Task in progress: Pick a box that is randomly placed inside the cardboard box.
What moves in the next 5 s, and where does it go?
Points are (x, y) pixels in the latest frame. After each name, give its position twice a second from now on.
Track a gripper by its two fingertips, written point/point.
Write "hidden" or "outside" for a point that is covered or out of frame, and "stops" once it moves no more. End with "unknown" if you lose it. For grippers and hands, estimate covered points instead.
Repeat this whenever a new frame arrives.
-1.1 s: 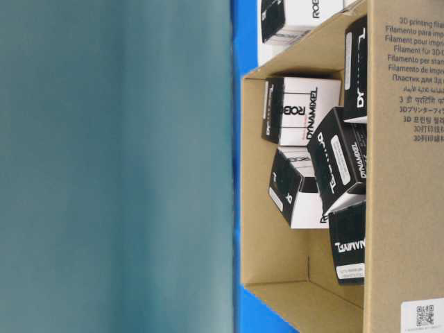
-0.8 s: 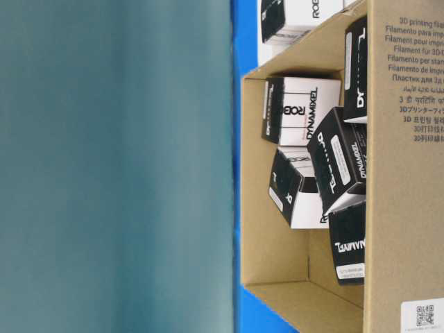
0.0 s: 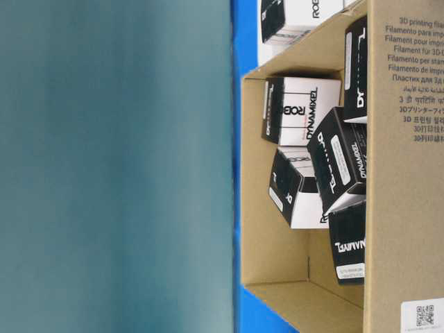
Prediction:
black and white Dynamixel box: (302, 112) (302, 112) (302, 112) (302, 112) (302, 112) (302, 112) (304, 112) (306, 115) (308, 118) (309, 118) (253, 98)
black robot gripper: outside (133, 40)/(131, 37) (204, 101)/(202, 101) (225, 121)/(220, 122) (249, 132)/(241, 133) (281, 110)/(271, 112) (293, 113)/(281, 115) (308, 118)/(295, 120) (323, 123)/(308, 124) (328, 125)/(314, 125) (265, 103)/(259, 105)

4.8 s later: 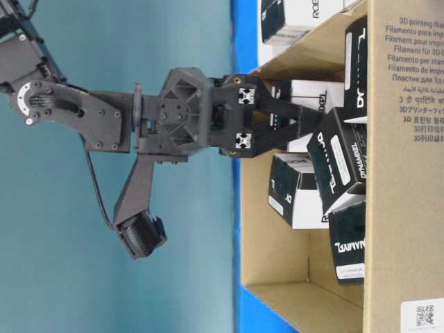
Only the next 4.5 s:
black and white Dynamixel box: (309, 116) (188, 77) (106, 51) hidden hidden hidden hidden hidden hidden hidden
black robot gripper: (324, 121)/(315, 123) (197, 81)/(194, 83) (111, 54)/(113, 57) outside outside outside outside outside outside outside

